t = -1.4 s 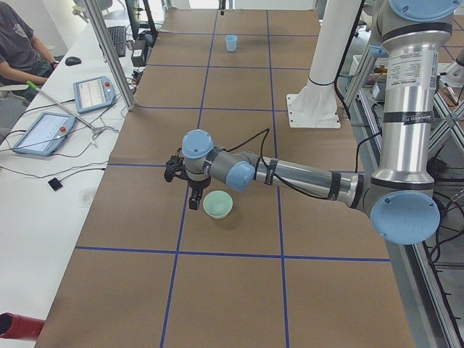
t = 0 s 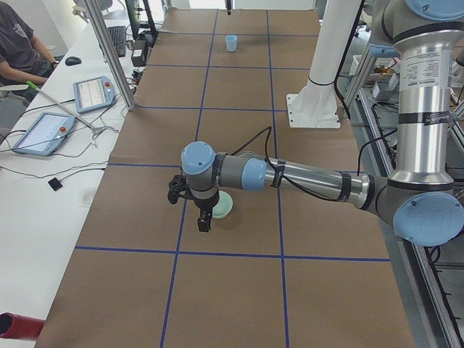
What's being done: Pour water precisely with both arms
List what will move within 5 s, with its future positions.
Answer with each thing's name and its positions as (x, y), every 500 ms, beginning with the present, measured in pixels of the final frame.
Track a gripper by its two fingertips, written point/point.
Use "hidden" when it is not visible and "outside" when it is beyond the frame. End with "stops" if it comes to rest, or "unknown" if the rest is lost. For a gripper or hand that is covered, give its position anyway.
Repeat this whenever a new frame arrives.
robot's left gripper: (207, 228)/(212, 204) (208, 226)/(214, 202) (206, 228)/(212, 204) (206, 239)/(210, 214) (206, 244)/(209, 219) stops

